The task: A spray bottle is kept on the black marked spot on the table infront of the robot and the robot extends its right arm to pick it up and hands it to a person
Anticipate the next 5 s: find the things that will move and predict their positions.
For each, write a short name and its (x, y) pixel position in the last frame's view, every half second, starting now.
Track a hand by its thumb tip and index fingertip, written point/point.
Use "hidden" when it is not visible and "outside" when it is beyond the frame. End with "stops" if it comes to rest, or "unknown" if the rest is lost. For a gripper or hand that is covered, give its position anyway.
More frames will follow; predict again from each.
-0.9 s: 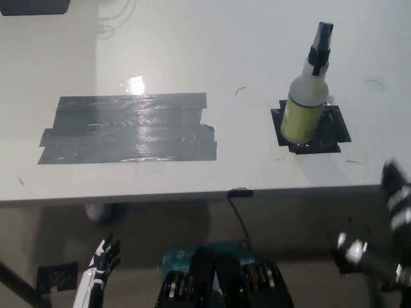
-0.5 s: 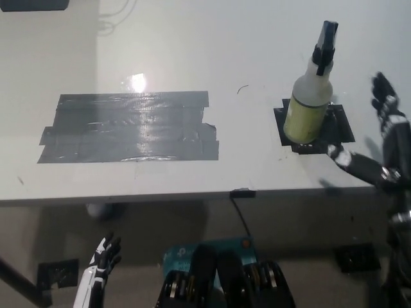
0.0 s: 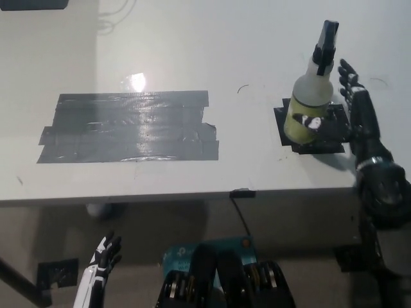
spray bottle with yellow-green label: (310, 92) (310, 92) (316, 84) (309, 78) (253, 69) (205, 109) (224, 77) (225, 31) hidden hidden hidden
left robot hand: (121, 257)/(113, 231) (121, 253)/(114, 228) (122, 250)/(117, 226) (123, 250)/(118, 225) (123, 251)/(119, 225) (122, 250)/(121, 227) (123, 251)/(122, 227) (124, 251)/(122, 227) (125, 252)/(123, 227) (125, 257)/(122, 233) (124, 261)/(122, 236)
right robot hand: (293, 116)/(342, 60) (286, 119)/(328, 73) (287, 104)/(330, 78) (280, 94)/(326, 74) (226, 89)/(274, 62) (193, 123)/(223, 94) (209, 94)/(241, 68) (215, 80)/(251, 38) (250, 116)/(292, 50) (287, 219)/(328, 145) (295, 299)/(330, 228)
human hand: outside outside outside outside outside (173, 26)/(215, 69) (196, 10)/(216, 30) outside outside outside outside

